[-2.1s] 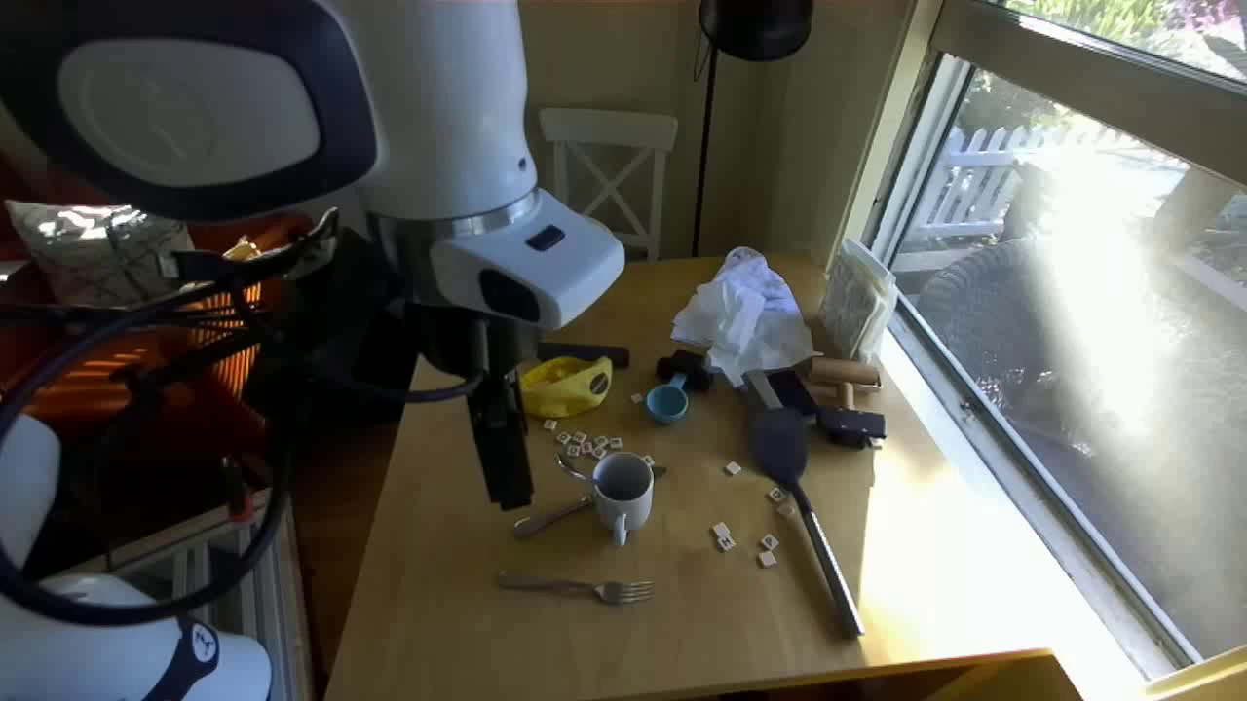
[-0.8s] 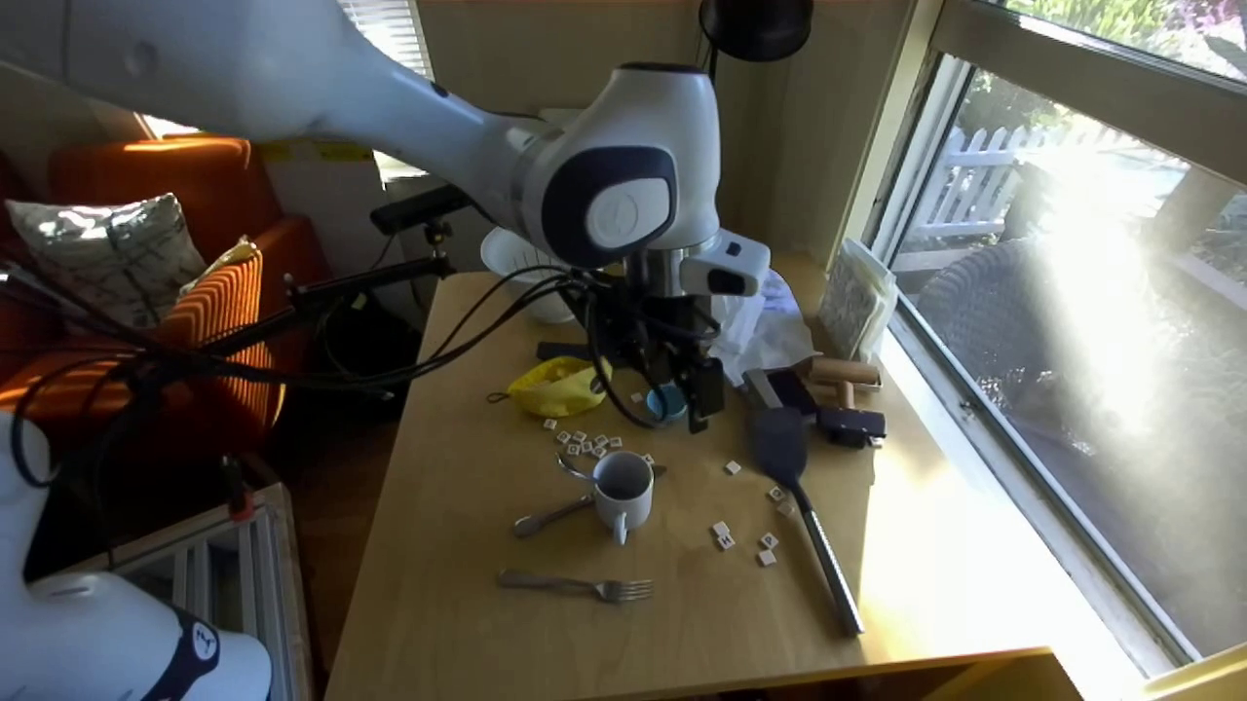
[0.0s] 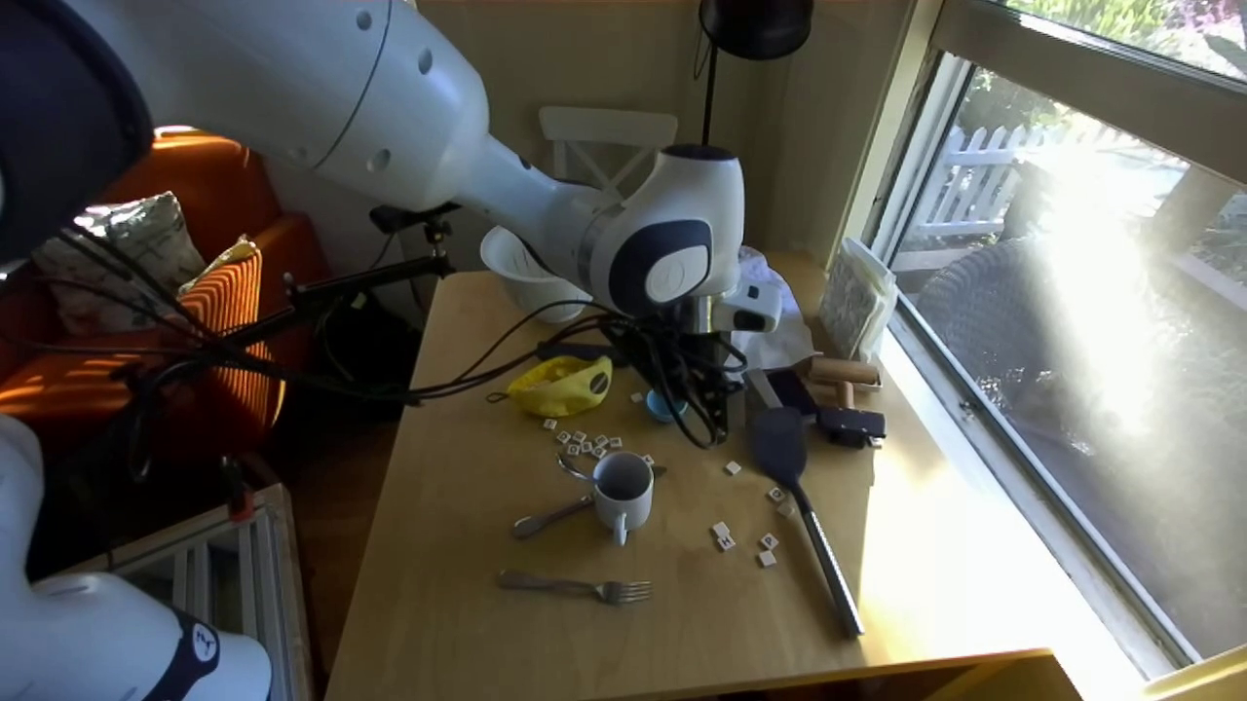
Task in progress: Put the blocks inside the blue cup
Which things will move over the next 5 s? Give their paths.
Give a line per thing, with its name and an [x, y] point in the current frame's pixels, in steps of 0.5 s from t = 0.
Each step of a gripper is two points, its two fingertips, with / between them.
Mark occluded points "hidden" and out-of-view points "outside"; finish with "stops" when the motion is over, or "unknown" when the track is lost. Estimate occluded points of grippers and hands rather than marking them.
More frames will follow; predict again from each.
gripper: [720, 442]/[683, 404] [723, 473]/[694, 426] [737, 475]/[707, 430] [749, 475]/[715, 436] [752, 476]/[716, 437] [748, 480]/[714, 441] [749, 480]/[722, 452] [754, 479]/[727, 455] [743, 471]/[733, 462] [719, 449]/[710, 441] [667, 376]/[657, 370]

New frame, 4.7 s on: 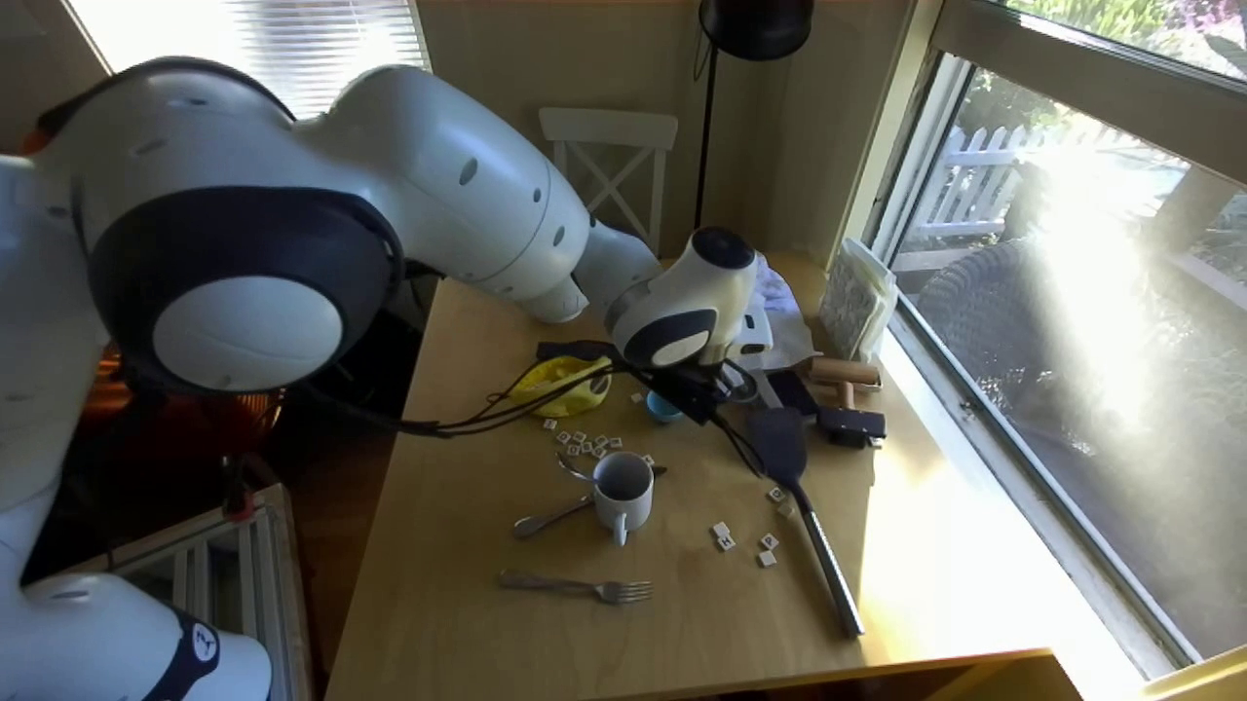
gripper: [693, 408]/[684, 401] [663, 382]/[653, 376] [667, 400]/[657, 394] [689, 388]/[654, 373] [673, 368]/[624, 360] [669, 375]/[619, 370] [661, 361]/[612, 367] [663, 371]/[618, 384] [663, 380]/[621, 395] [657, 391]/[621, 405] [649, 396]/[634, 403]

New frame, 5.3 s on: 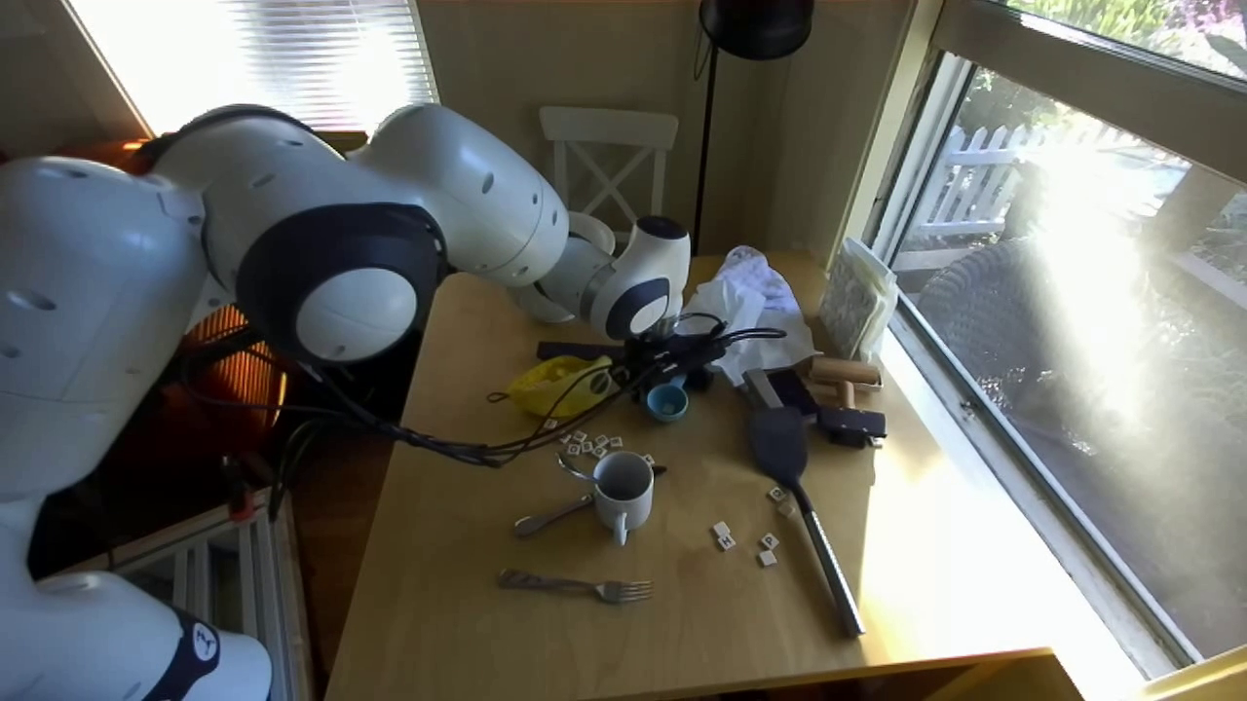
white letter tile: [635, 395] [644, 372] [653, 380] [649, 398] [643, 416] [639, 426] stops
gripper: [646, 397]/[637, 401] [655, 369]/[645, 373] [664, 390]/[652, 391] [667, 401]/[643, 403] [683, 391]/[635, 395] [677, 400]/[626, 392] [660, 404]/[609, 388] [713, 417]/[657, 402] [718, 419]/[664, 401] [763, 485]/[714, 447] [773, 556]/[735, 505]

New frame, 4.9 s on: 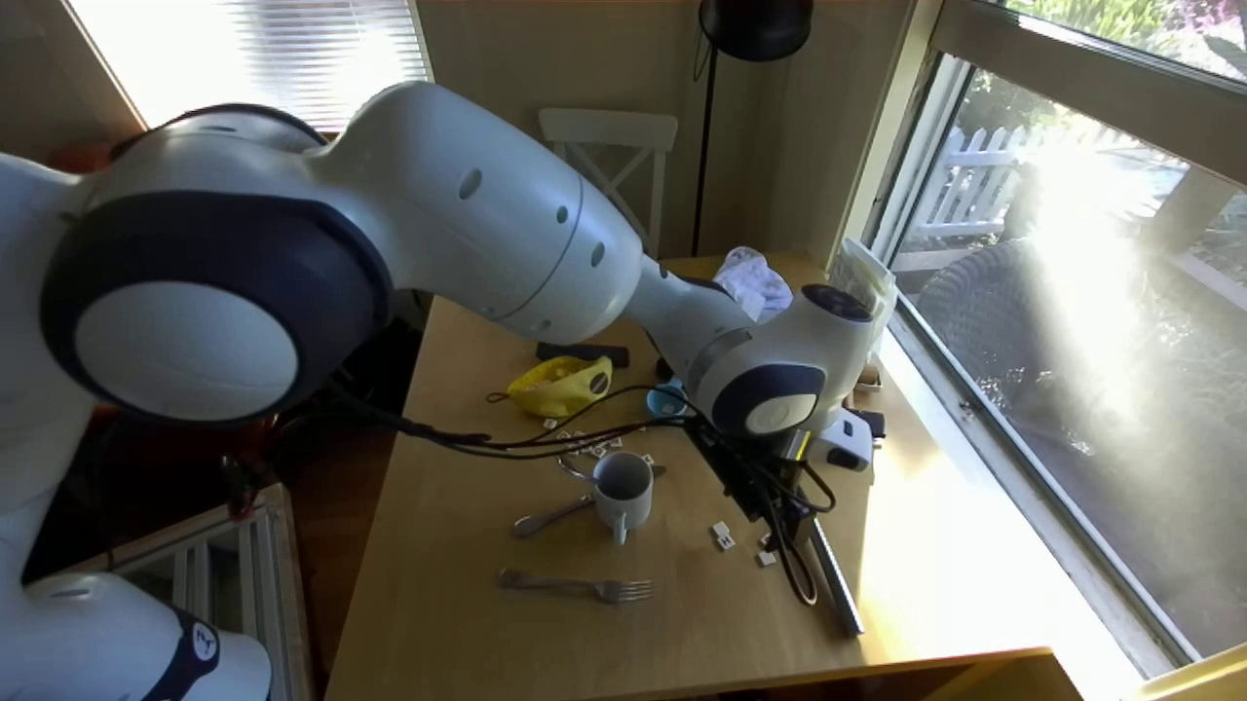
white letter tile: [766, 559] [766, 559] hidden hidden hidden hidden hidden hidden [666, 377] [667, 390] [668, 404]
gripper: [772, 550]/[733, 499] [779, 578]/[744, 523] [785, 585]/[748, 531] [783, 591]/[755, 547] [782, 585]/[763, 555] [776, 573]/[768, 560] [782, 525]/[772, 514] [717, 409]/[705, 404] [669, 381]/[657, 379] [677, 392]/[665, 391] [688, 396]/[662, 393]

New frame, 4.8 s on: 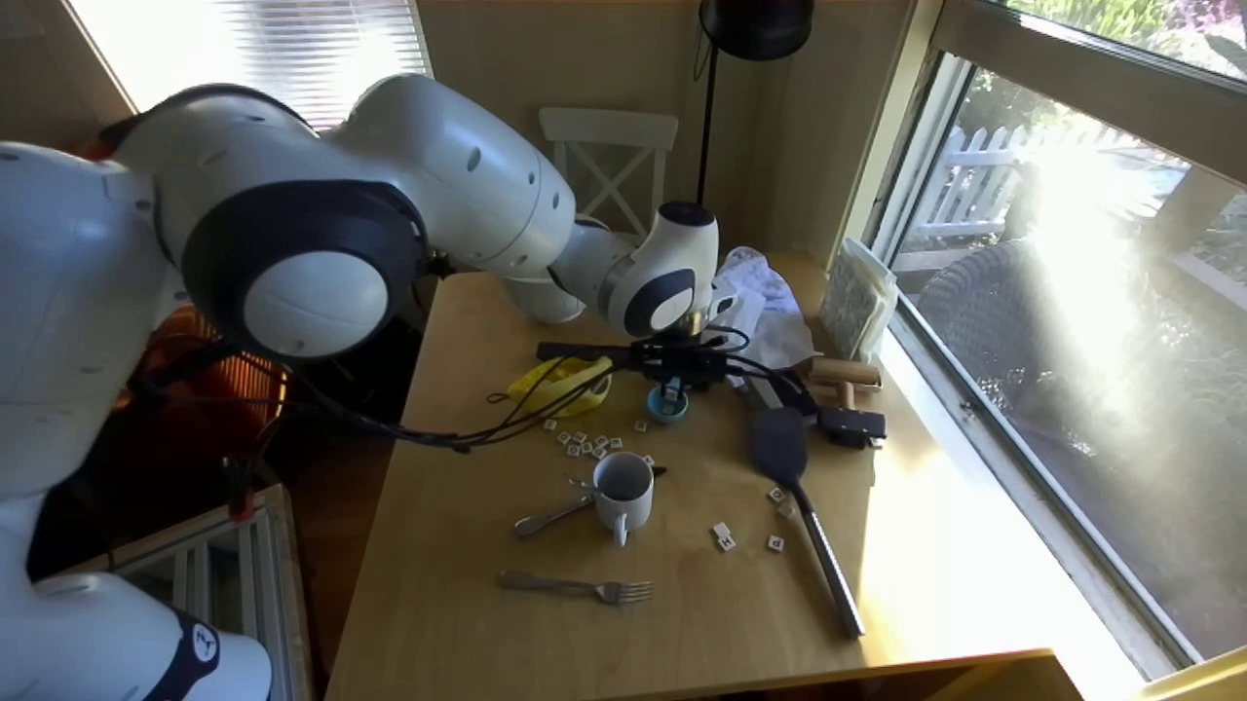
white letter tile: [785, 508] [785, 508] [785, 508] [785, 508] [785, 508] [789, 510] [792, 508] [792, 507] [791, 506] [791, 506] [768, 480]
gripper: [680, 396]/[666, 394] [706, 395]/[665, 390] [783, 456]/[730, 433] [780, 517]/[748, 491] [784, 522]/[767, 507] [803, 531]/[781, 511] [808, 525]/[789, 509] [809, 525]/[787, 507] [808, 522]/[787, 505] [806, 522]/[786, 506] [798, 517]/[787, 508]

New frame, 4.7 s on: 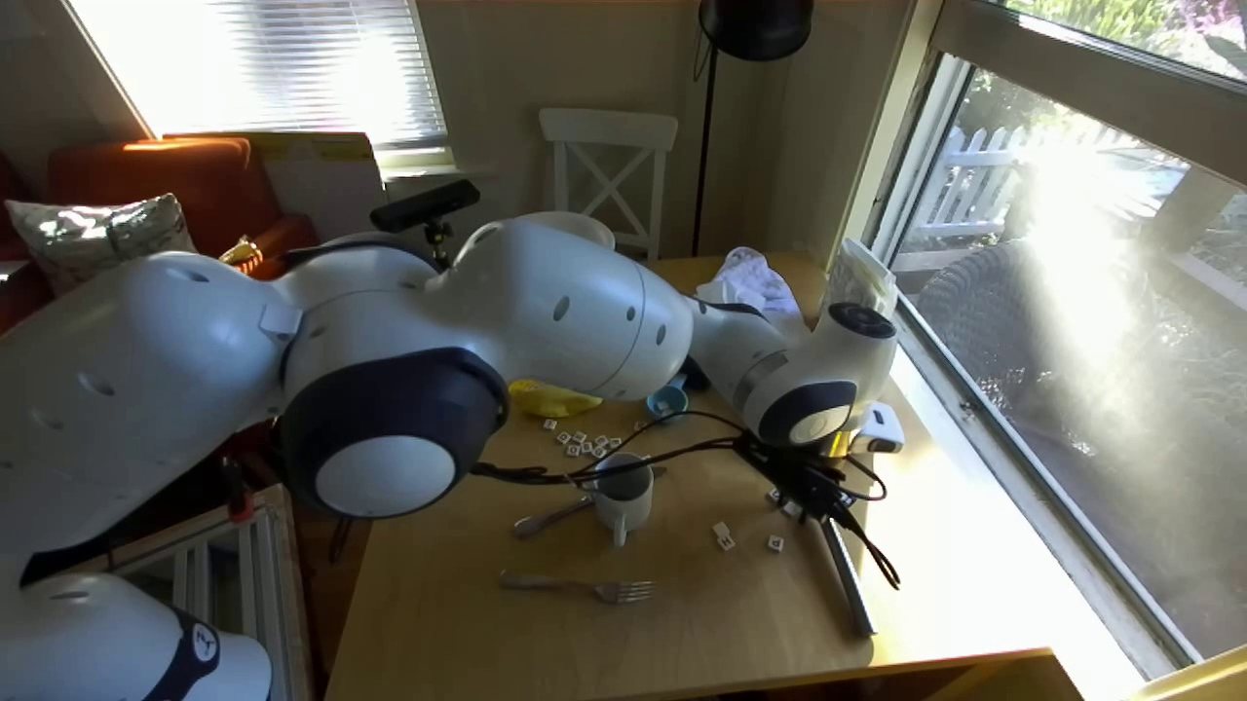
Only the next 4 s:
white letter tile: [791, 506] [756, 467] [721, 428] [686, 392] [668, 397] [664, 399] stops
gripper: [804, 523]/[785, 507] [800, 513]/[788, 505] [759, 429]/[747, 423] [693, 396]/[681, 394] [674, 399]/[663, 399] [675, 394]/[649, 396] [688, 389]/[639, 392] [719, 394]/[666, 392] [753, 408]/[693, 390]

